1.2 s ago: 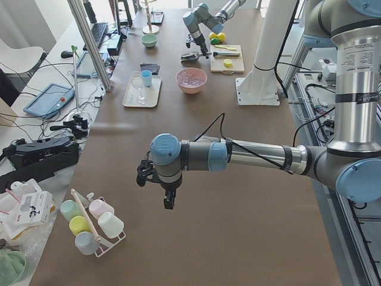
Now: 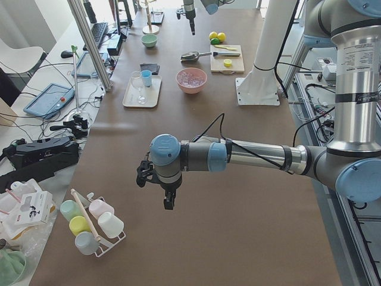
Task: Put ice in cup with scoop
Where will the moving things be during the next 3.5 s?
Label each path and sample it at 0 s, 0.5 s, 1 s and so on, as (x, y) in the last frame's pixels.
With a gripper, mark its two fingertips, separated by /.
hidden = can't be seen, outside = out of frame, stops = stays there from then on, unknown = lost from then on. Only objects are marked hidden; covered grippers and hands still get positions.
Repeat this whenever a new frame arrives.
robot's right gripper: (196, 35)/(195, 29) (195, 19)/(193, 13) (198, 6)/outside (201, 5)/outside stops

